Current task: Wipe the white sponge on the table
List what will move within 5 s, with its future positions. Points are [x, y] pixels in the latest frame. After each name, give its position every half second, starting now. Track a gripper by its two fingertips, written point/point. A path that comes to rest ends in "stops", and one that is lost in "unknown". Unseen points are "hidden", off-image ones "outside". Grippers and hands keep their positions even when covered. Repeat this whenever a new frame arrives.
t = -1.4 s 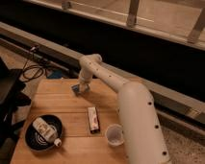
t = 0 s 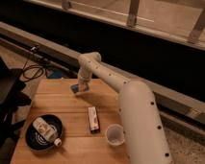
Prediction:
blue and white sponge: [80, 89] [95, 86] [111, 83] [116, 83] [110, 83] [110, 85] [114, 89] [112, 91] [109, 91] [105, 90] [102, 89]
robot's right gripper: [80, 89]/[79, 88] [93, 85]/[93, 84] [112, 83]/[112, 82] [116, 85]/[117, 80] [108, 84]/[108, 80] [107, 84]/[108, 84] [113, 90]/[113, 89] [112, 91]/[112, 91] [106, 94]/[106, 93] [103, 92]/[103, 91] [95, 83]/[96, 81]

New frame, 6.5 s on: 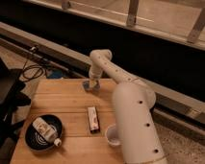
blue and white sponge: [91, 86] [91, 86] [89, 86] [98, 86] [108, 87] [104, 91] [94, 90] [94, 87] [108, 86] [118, 88] [111, 90]
robot's right gripper: [90, 86]/[90, 85] [90, 89]/[90, 84] [88, 87]/[88, 85] [98, 87]/[98, 86] [108, 87]/[108, 86] [105, 93]/[106, 92] [91, 92]/[91, 91] [91, 87]/[92, 87] [107, 85]/[107, 84] [119, 90]/[119, 89] [110, 91]/[110, 90]

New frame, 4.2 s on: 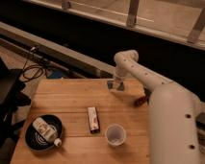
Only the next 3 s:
blue and white sponge: [116, 86] [119, 90] [104, 90] [93, 88] [91, 84] [105, 84] [111, 85]
robot's right gripper: [114, 87]/[115, 86] [118, 90]/[118, 89] [103, 91]/[103, 90] [87, 87]/[87, 86] [90, 84]/[90, 83] [105, 86]/[106, 83] [109, 90]/[110, 80]

